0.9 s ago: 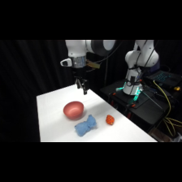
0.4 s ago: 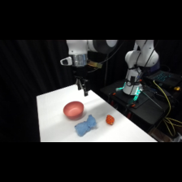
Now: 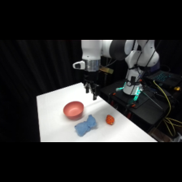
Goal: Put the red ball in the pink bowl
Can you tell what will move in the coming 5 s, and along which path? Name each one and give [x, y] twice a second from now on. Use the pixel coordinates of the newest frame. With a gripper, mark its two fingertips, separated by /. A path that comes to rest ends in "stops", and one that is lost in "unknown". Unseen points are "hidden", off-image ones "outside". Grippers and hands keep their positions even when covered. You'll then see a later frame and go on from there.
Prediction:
red textured ball: [110, 120] [110, 120] [110, 120] [110, 120] [110, 119] [109, 119] [106, 114] [91, 103] [78, 95] [75, 98] [73, 101]
black robot gripper: [87, 93]/[95, 100] [97, 100]/[105, 108] [102, 109]/[111, 118] [106, 115]/[115, 123] [108, 116]/[114, 122] [108, 117]/[112, 120] [105, 113]/[106, 114] [91, 102]/[92, 103] [78, 94]/[79, 95] [75, 97]/[75, 99] [73, 100]/[73, 102]

